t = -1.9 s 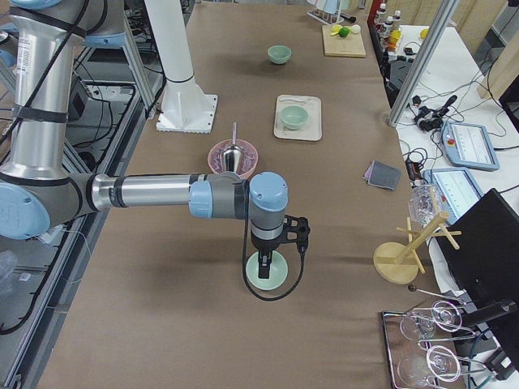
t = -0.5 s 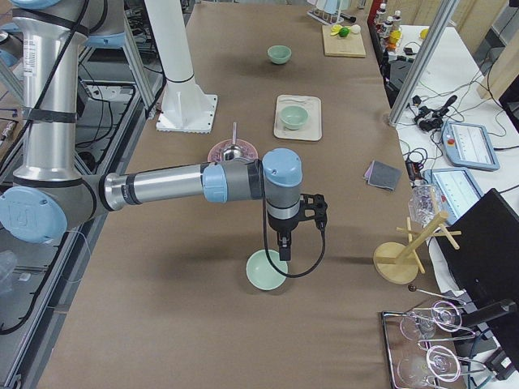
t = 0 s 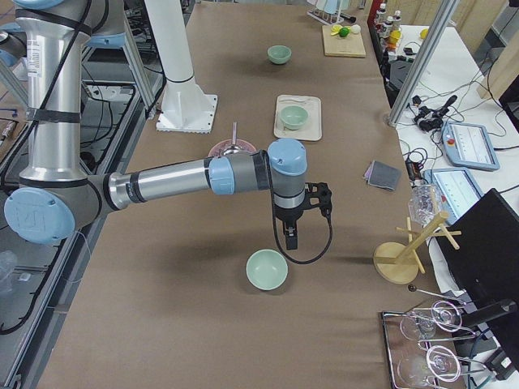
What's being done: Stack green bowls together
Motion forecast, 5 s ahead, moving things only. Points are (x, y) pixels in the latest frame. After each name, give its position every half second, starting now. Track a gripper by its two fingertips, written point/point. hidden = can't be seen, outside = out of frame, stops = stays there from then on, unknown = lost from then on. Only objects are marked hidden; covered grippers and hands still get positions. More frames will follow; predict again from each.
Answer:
robot's left gripper: outside outside outside/(290, 5) (289, 19)/(287, 23) (285, 29)/(283, 33) (284, 34)/(281, 40) (283, 39)/(280, 44) (284, 42)/(281, 47) (282, 44)/(279, 49) stops
robot's right gripper: (288, 220)/(291, 247) (282, 219)/(285, 245) (281, 210)/(284, 236) (284, 203)/(286, 227) (287, 202)/(289, 225) stops

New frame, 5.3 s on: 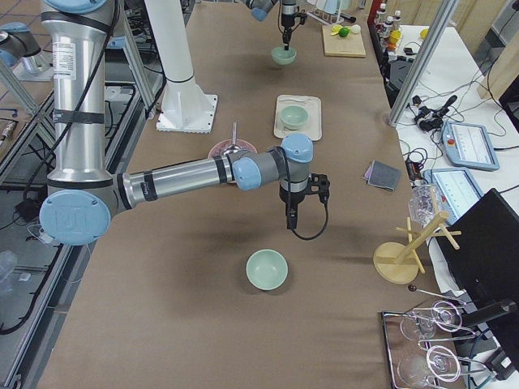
light green bowl: (284, 55) (293, 60) (297, 74) (295, 88) (295, 97) (296, 104) (296, 112) stops
robot's left gripper: (286, 49)/(286, 49) (294, 52)/(294, 53) (294, 66)/(295, 66) (291, 78)/(291, 79) (295, 93)/(295, 93) (293, 98)/(293, 99) (293, 102)/(293, 103) stops

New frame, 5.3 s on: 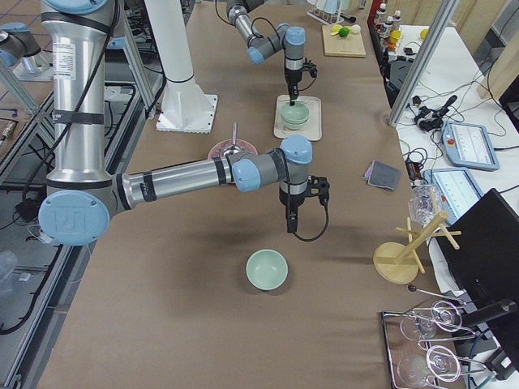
robot's left gripper: (291, 104)/(291, 104) (291, 104)/(291, 105) (291, 104)/(291, 105) (291, 105)/(291, 105) (290, 105)/(291, 105) (290, 103)/(292, 107) (292, 93)/(295, 100) (294, 65)/(295, 71) (296, 46)/(294, 52) stops
robot's right gripper: (289, 209)/(291, 231) (289, 209)/(291, 231) (289, 209)/(291, 231) (289, 209)/(291, 231) (290, 209)/(291, 231) (290, 208)/(291, 230) (289, 211)/(291, 233) (277, 225)/(281, 248) (259, 251)/(262, 276) (254, 273)/(255, 299) (260, 278)/(259, 296)

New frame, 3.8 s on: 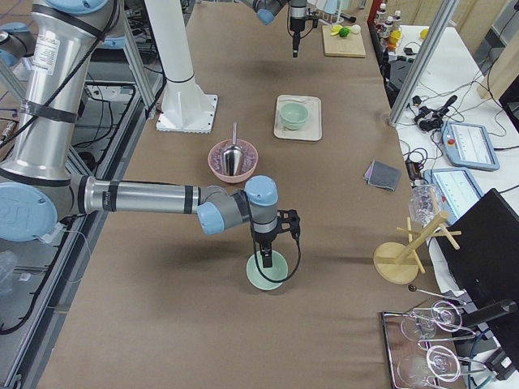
light green bowl: (267, 270) (267, 270) (267, 270) (267, 270) (271, 264) (275, 258) (285, 238) (300, 207) (316, 175) (319, 145) (313, 124)
robot's left gripper: (295, 51)/(294, 56) (296, 42)/(293, 48) (296, 42)/(293, 48) (296, 42)/(293, 48) (296, 42)/(293, 48) (298, 39)/(295, 45) (304, 24)/(301, 30) outside/(300, 5) outside stops
robot's right gripper: (265, 241)/(268, 265) (254, 269)/(256, 295) (258, 275)/(258, 298) (260, 281)/(259, 293) (260, 282)/(259, 293) (268, 281)/(268, 282) (289, 259)/(289, 260) (306, 227)/(306, 229) (316, 189)/(315, 190) (318, 157)/(317, 158) (310, 135)/(310, 136)

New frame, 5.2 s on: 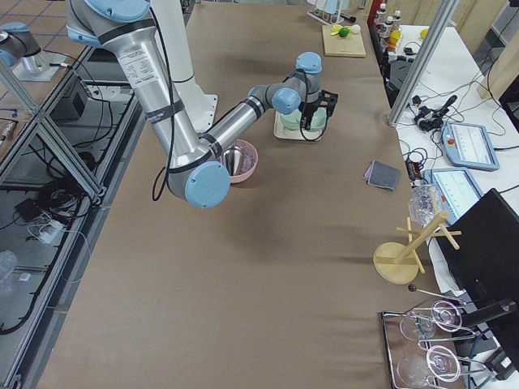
light green bowl: (311, 117) (305, 111) (299, 106) (296, 105) (296, 108) (296, 110) stops
robot's right gripper: (308, 129)/(307, 130) (300, 116)/(300, 117) (294, 112)/(294, 113) (292, 113)/(292, 114) (292, 114)/(292, 115) (292, 117)/(292, 118) stops

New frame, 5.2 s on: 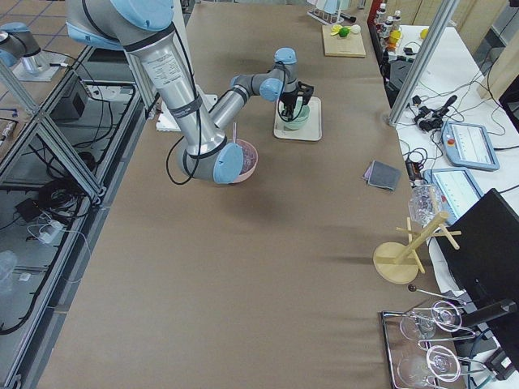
robot's right gripper: (291, 120)/(290, 121) (291, 120)/(290, 121) (293, 117)/(291, 123) (295, 111)/(289, 125) (300, 116)/(296, 130) (305, 141)/(304, 158) (295, 188)/(299, 208) (278, 227)/(282, 251) (267, 262)/(266, 290) (266, 265)/(264, 294) (269, 255)/(266, 284)

